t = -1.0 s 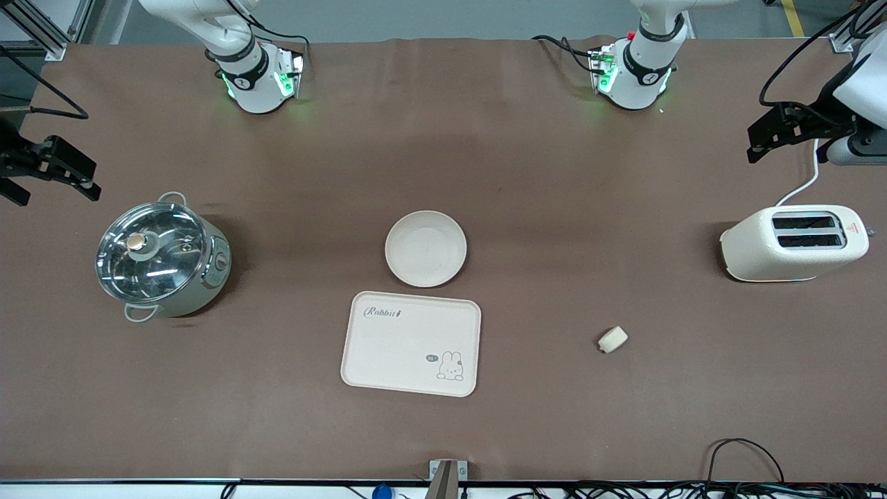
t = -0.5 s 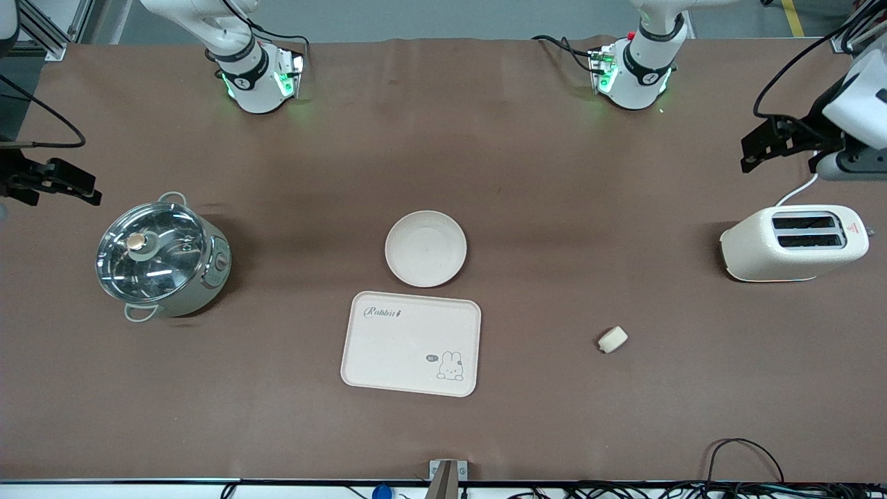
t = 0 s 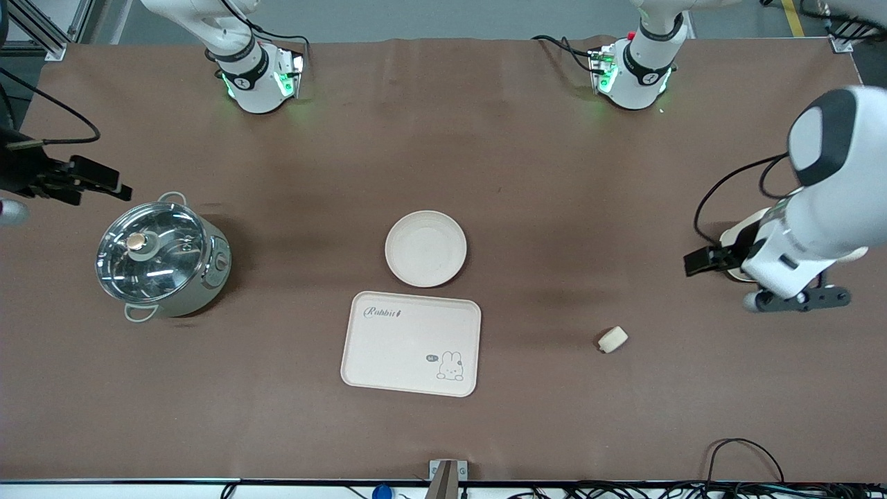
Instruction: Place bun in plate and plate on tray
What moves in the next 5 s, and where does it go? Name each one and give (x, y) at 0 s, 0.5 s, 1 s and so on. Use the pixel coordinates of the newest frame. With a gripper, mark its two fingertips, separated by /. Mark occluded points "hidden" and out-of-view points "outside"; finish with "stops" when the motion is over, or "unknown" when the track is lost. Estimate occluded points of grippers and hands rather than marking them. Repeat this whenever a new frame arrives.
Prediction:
small white bun: (613, 340) (613, 340) (613, 340) hidden hidden hidden hidden hidden hidden hidden (423, 251)
round cream plate: (425, 248) (425, 248) (425, 248) (425, 248) (425, 248) (425, 248) (425, 248) (425, 248) (427, 246) (433, 252) (444, 269)
robot's left gripper: (689, 271)/(738, 267) (639, 314)/(677, 298) (609, 339)/(636, 315) (598, 350)/(622, 327) (599, 345)/(608, 336) (534, 312)/(542, 305) (453, 258)/(465, 250) (427, 250)/(441, 240) (409, 258)/(439, 238) (500, 287)/(536, 265) (625, 279)/(675, 262)
robot's right gripper: (82, 200)/(129, 196) (180, 229)/(221, 225) (280, 235)/(314, 232) (330, 225)/(360, 224) (346, 235)/(375, 234) (376, 233)/(399, 234) (382, 237)/(398, 238) (386, 238)/(397, 239) (392, 237)/(396, 238) (397, 238)/(399, 239) (410, 258)/(411, 258)

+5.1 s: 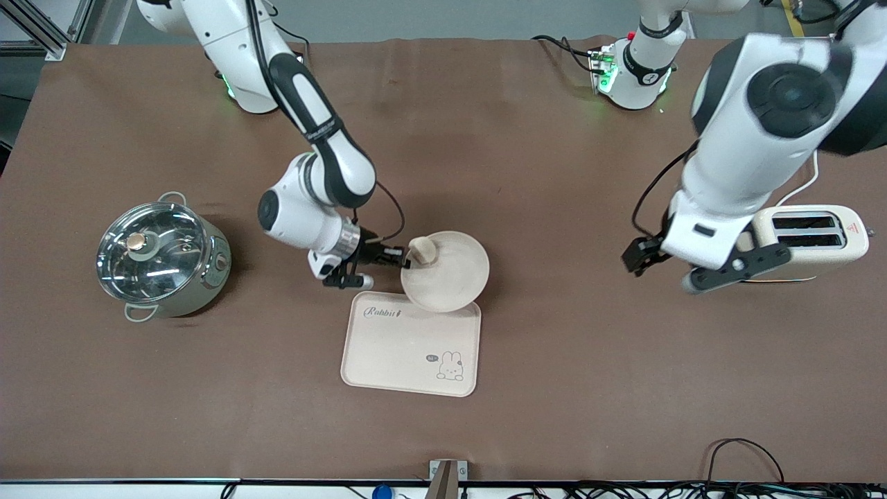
small white bun: (423, 251) (390, 297) (406, 311) stops
round cream plate: (445, 272) (413, 318) (420, 336) stops
robot's left gripper: (636, 272)/(687, 255) (711, 226)/(770, 212) (744, 178)/(807, 169) (737, 171)/(799, 163) (718, 170)/(777, 164) (722, 171)/(782, 166) (723, 171)/(782, 166) (726, 172)/(784, 167) (728, 172)/(787, 167) (730, 172)/(789, 167) (734, 170)/(793, 164)
robot's right gripper: (407, 264)/(409, 264) (367, 319)/(368, 319) (381, 336)/(382, 336) (373, 338)/(385, 337) (337, 334)/(366, 334) (289, 323)/(317, 327) (130, 270)/(177, 267) (33, 234)/(89, 228) outside/(61, 176) (21, 181)/(81, 178) (13, 180)/(72, 177)

